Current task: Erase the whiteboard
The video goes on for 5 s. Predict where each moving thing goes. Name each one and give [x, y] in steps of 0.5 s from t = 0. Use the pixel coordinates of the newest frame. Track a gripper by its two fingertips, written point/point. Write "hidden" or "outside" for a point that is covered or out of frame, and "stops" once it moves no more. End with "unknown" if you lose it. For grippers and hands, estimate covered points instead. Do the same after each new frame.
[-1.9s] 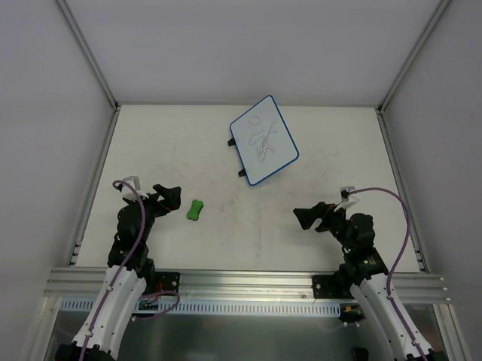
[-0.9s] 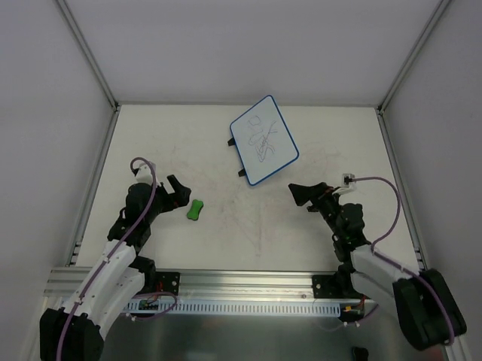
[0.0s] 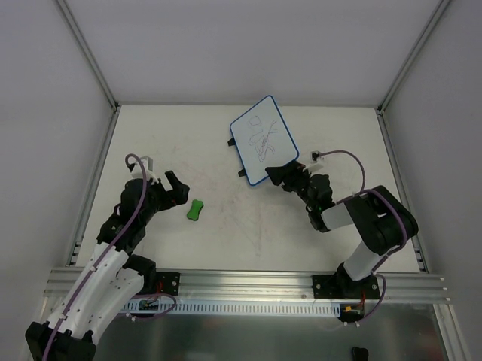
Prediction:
green bone-shaped eraser: [195, 210] [195, 210] [195, 210] [195, 210] [195, 210] [195, 210] [195, 210] [195, 210] [199, 199] [229, 133] [241, 125]
left gripper: [168, 172]/[188, 187] [172, 173]/[189, 191] [177, 174]/[192, 193] [186, 175]/[197, 195] [196, 170]/[203, 192] [206, 176]/[208, 200] [207, 182]/[204, 206] [205, 190]/[201, 207] [207, 178]/[204, 197] [227, 110]/[233, 130] [238, 103]/[244, 122]
right gripper: [265, 169]/[283, 187] [270, 166]/[282, 179] [276, 161]/[285, 171] [281, 164]/[288, 170] [281, 167]/[288, 173] stops

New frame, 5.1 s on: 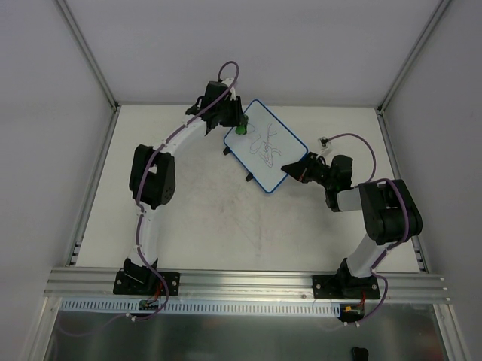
green bone-shaped eraser: [242, 125] [244, 124] [252, 125] [235, 136] [249, 134] [257, 134] [246, 132] [268, 135] hidden [271, 124] [262, 124]
left gripper: [240, 103]/[245, 122] [243, 103]/[247, 123] [253, 105]/[255, 124] [232, 113]/[238, 133] [249, 112]/[251, 132] [258, 113]/[260, 132] [246, 111]/[249, 130] [274, 116]/[269, 136] [290, 126]/[283, 144] [274, 106]/[272, 125] [265, 106]/[263, 125]

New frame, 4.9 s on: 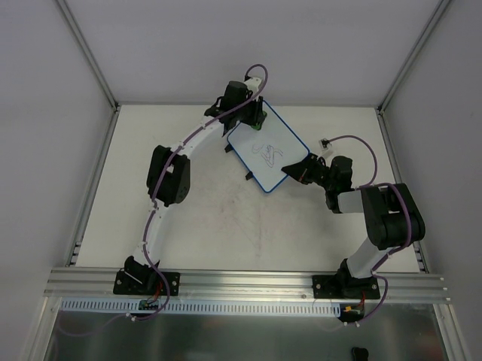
green bone-shaped eraser: [259, 120] [271, 140] hidden hidden [279, 161] [252, 147] [244, 145] [261, 158] [273, 166] [256, 155] [246, 151]
left gripper: [261, 101]/[261, 120] [278, 124]/[271, 142] [291, 144]/[278, 160] [291, 151]/[276, 167] [289, 145]/[280, 162] [259, 128]/[254, 147] [252, 125]/[247, 145] [270, 141]/[262, 159] [281, 150]/[272, 167] [263, 135]/[257, 155] [252, 131]/[248, 151]

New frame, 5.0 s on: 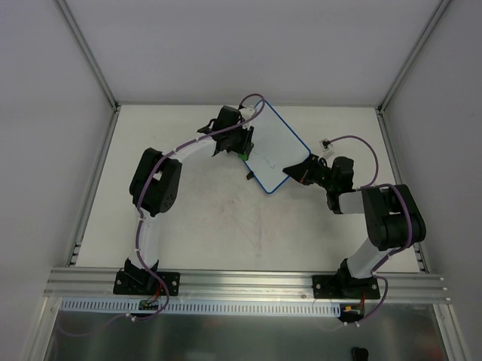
green bone-shaped eraser: [246, 151] [268, 167] [276, 177] [253, 163] [226, 161] [193, 190] [182, 222] stops
left gripper: [252, 131]/[248, 151] [279, 153]/[267, 168] [285, 168]/[272, 180] [260, 146]/[253, 164] [225, 140]/[227, 160] [191, 170]/[196, 188] [175, 221]/[187, 214] [169, 223]/[192, 211] [178, 186]/[195, 205] [170, 178]/[188, 202] [166, 179]/[185, 202]

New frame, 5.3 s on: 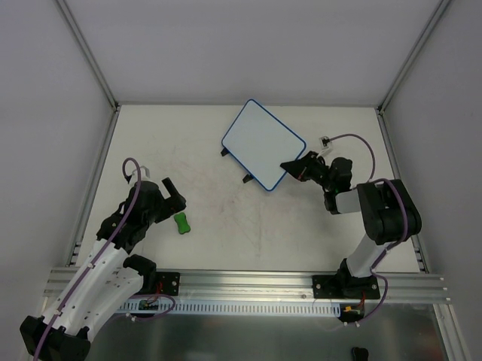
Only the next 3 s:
left gripper: [166, 179]/[185, 202] [166, 179]/[185, 202] [165, 179]/[185, 201] [163, 180]/[184, 201] [162, 181]/[183, 201] [162, 186]/[181, 203] [159, 193]/[181, 202]
right gripper: [280, 165]/[288, 171] [278, 162]/[286, 169] [275, 164]/[290, 174] [276, 173]/[299, 187] [285, 187]/[309, 204] [293, 199]/[316, 220] [297, 211]/[319, 232]

